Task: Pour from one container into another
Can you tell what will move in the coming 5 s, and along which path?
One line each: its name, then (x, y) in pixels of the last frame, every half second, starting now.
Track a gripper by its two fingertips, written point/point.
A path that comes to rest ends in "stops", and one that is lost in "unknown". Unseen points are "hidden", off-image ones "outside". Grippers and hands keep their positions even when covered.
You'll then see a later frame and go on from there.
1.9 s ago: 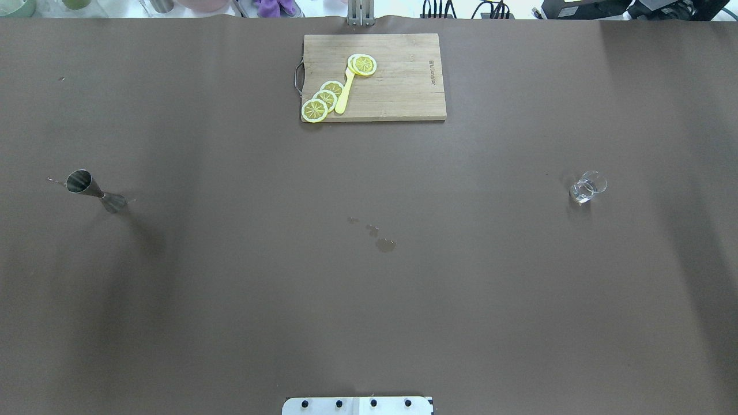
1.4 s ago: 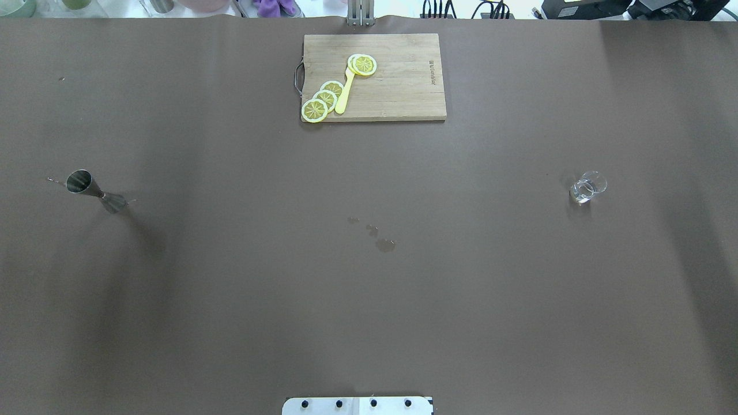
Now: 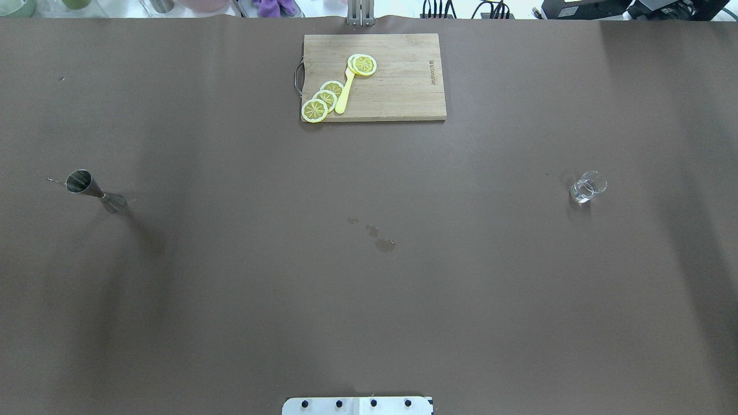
robot's left gripper: outside outside outside outside outside outside outside outside outside/(38, 181) (27, 234)/(77, 212) (41, 255)/(91, 235)
robot's right gripper: outside outside outside outside outside outside outside (734, 213)/outside (724, 205)/(729, 173) (715, 201)/(715, 166) (691, 212)/(685, 176)

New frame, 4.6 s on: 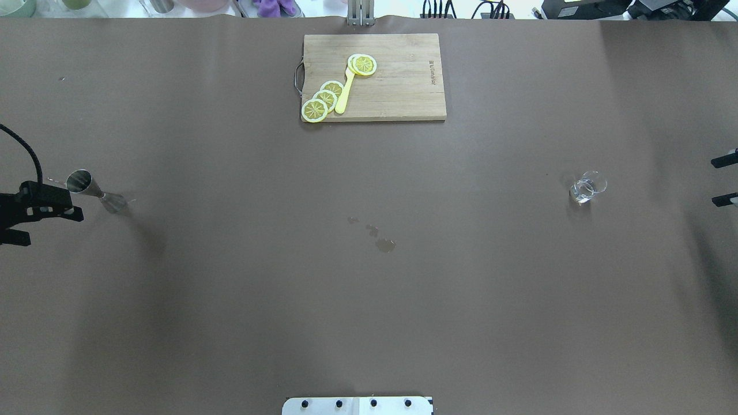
robot's left gripper: (31, 238)/(81, 216) (41, 258)/(91, 238) (35, 275)/(87, 255) (43, 275)/(95, 257) (48, 270)/(103, 258) (48, 257)/(103, 249) (46, 229)/(102, 224) (52, 220)/(106, 215) (53, 230)/(102, 219) (65, 231)/(112, 221) (75, 229)/(120, 220)
robot's right gripper: (713, 201)/(712, 166) (686, 213)/(681, 178) (661, 209)/(655, 174) (646, 192)/(645, 157) (628, 199)/(627, 163) (626, 202)/(625, 165) (625, 201)/(625, 165) (619, 200)/(620, 164) (607, 202)/(609, 167) (599, 203)/(603, 168) (605, 205)/(610, 168)

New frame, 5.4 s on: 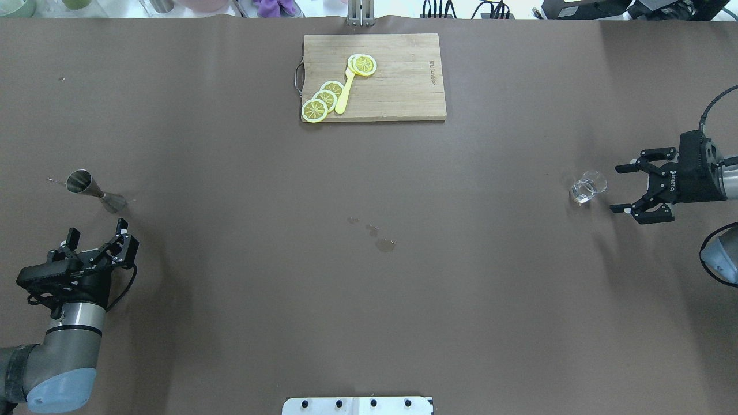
robot's left gripper: (79, 229)/(124, 220) (73, 225)/(118, 216) (74, 218)/(118, 208) (72, 210)/(116, 199) (77, 202)/(119, 190) (76, 199)/(116, 189) (76, 195)/(114, 185) (83, 192)/(120, 181) (84, 189)/(117, 180) (86, 186)/(111, 179) (90, 181)/(105, 177)
robot's right gripper: (610, 207)/(615, 171) (610, 209)/(617, 174) (601, 213)/(608, 179) (594, 204)/(604, 171) (590, 199)/(600, 166) (586, 201)/(596, 169) (584, 203)/(594, 172) (581, 206)/(591, 175) (576, 206)/(586, 175) stops

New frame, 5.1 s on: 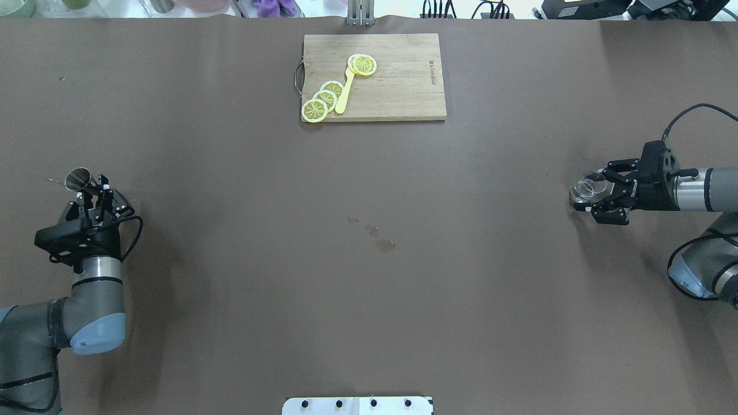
steel double-cone jigger: (93, 189) (93, 184) (93, 179) (93, 174) (120, 161) (166, 148) (228, 134) (290, 136) (334, 146) (357, 157) (362, 175)
small clear glass cup: (588, 187) (588, 187) (588, 187) (588, 187) (588, 187) (588, 187) (587, 188) (583, 188) (576, 180) (563, 174) (561, 172)
robot's left gripper: (90, 181)/(104, 177) (88, 179)/(100, 176) (84, 177)/(95, 175) (93, 170)/(104, 168) (119, 159)/(130, 157) (170, 142)/(181, 141) (231, 132)/(242, 134) (291, 130)/(301, 135) (338, 146)/(347, 153) (362, 154)/(370, 161) (364, 171)/(372, 179)
robot's right gripper: (574, 205)/(583, 178) (574, 205)/(582, 179) (574, 204)/(582, 180) (574, 203)/(581, 181) (573, 202)/(580, 182) (573, 202)/(580, 182) (572, 201)/(579, 182) (570, 198)/(576, 180) (562, 190)/(567, 172) (549, 186)/(553, 167) (549, 187)/(551, 169)

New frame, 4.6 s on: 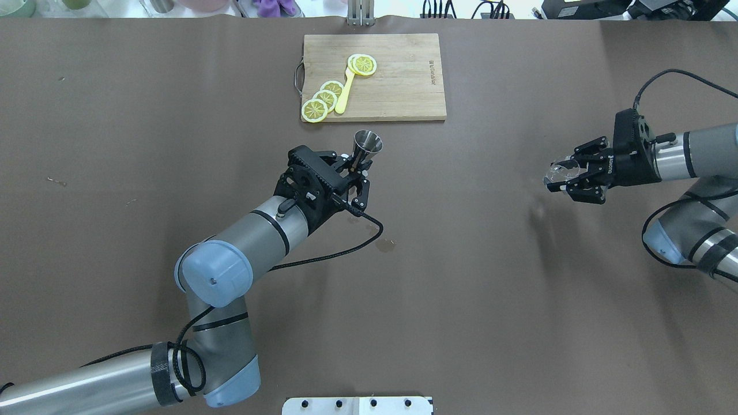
steel double-cone jigger: (359, 158) (363, 178) (369, 194) (370, 204) (372, 209) (373, 215) (374, 217) (368, 206) stops
small clear glass cup: (562, 174) (561, 172) (550, 161) (530, 147) (515, 146) (499, 145) (484, 146) (470, 157) (450, 167) (433, 172) (423, 177)
robot's left gripper: (362, 156)/(371, 163) (365, 174)/(373, 182) (374, 191)/(382, 199) (374, 201)/(382, 209) (386, 220)/(394, 229) (386, 221)/(393, 231) (381, 209)/(388, 219) (374, 195)/(381, 205) stops
robot's right gripper: (548, 186)/(551, 168) (549, 187)/(550, 169) (536, 179)/(536, 160) (518, 166)/(516, 144) (504, 154)/(501, 130) (487, 152)/(487, 127) (475, 172)/(477, 145) (468, 187)/(471, 159) (449, 193)/(452, 165) (432, 197)/(435, 169) (427, 200)/(430, 171)

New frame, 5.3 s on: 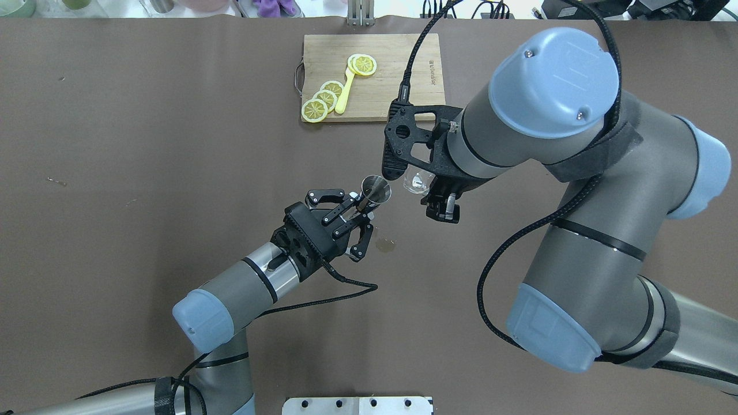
small clear glass cup: (420, 180) (414, 185) (407, 190) (399, 189) (396, 189) (402, 186) (402, 182) (401, 179) (400, 177) (397, 174) (393, 172)
robot's right gripper: (426, 202)/(429, 173) (422, 207)/(423, 177) (418, 211)/(419, 182) (414, 210)/(414, 181) (412, 208)/(412, 179) (416, 204)/(415, 175) (418, 198)/(416, 169) (418, 194)/(415, 164) (419, 192)/(414, 163) (415, 189)/(410, 160) (411, 185)/(406, 156)

